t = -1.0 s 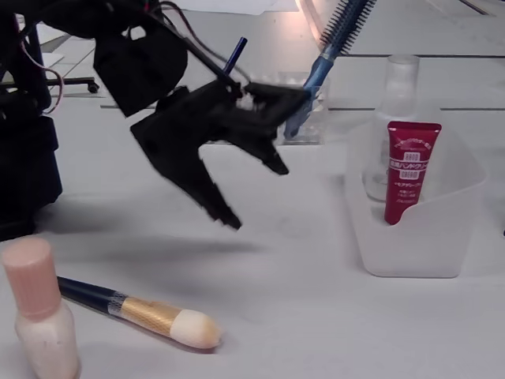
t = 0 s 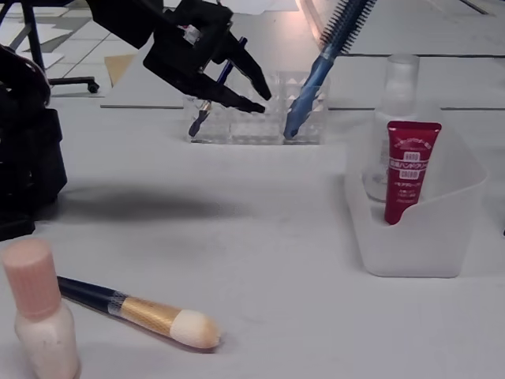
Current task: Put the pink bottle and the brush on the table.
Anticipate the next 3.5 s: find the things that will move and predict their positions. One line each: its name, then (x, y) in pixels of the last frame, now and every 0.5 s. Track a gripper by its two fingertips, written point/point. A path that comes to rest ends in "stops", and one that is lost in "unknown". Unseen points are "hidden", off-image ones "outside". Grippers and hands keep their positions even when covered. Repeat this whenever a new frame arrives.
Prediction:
gripper: (266, 114)/(266, 113) (212, 156)/(212, 156) (191, 184)/(191, 184) (186, 185)/(186, 185) stops

